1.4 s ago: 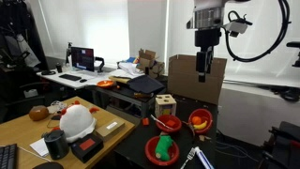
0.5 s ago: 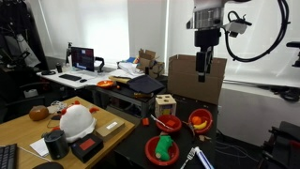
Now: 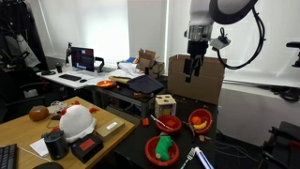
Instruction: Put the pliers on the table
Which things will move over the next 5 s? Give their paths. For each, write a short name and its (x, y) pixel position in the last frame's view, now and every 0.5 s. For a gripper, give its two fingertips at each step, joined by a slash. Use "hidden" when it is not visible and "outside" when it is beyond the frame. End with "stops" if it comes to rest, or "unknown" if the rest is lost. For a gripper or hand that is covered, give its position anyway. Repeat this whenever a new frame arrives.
gripper: (196, 76)/(188, 81) (183, 89)/(173, 94) (180, 104)/(167, 106) (189, 122)/(174, 121) (204, 131)/(188, 128) (210, 139)/(193, 134) (206, 135)/(191, 131) (205, 138)/(190, 135) (201, 140)/(187, 138) (201, 140)/(191, 139) (198, 139)/(195, 139)

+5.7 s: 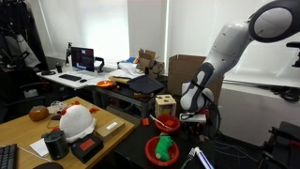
pliers: (190, 131) (192, 124) (195, 116) (198, 111) (197, 107) (183, 108) (161, 113) (149, 119) (136, 126) (135, 131) (135, 135)
gripper: (194, 136)/(191, 136) (196, 130)/(193, 129) (199, 121)/(196, 121) (211, 114)/(208, 114) (203, 105)/(200, 106) (183, 103)/(180, 104) (164, 106)/(162, 107) (152, 117)/(150, 118) (146, 124)/(144, 126) (145, 129)/(144, 131) (146, 128)/(142, 132)

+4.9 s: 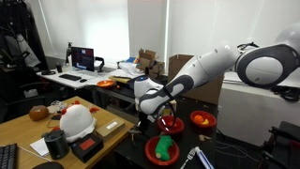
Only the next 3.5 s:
gripper: (146, 130)/(143, 133) (146, 120)/(140, 128) (147, 107)/(139, 115) (155, 100)/(145, 107) (166, 95)/(154, 100) (179, 90)/(167, 96) (201, 87)/(189, 93) (218, 80)/(205, 86)

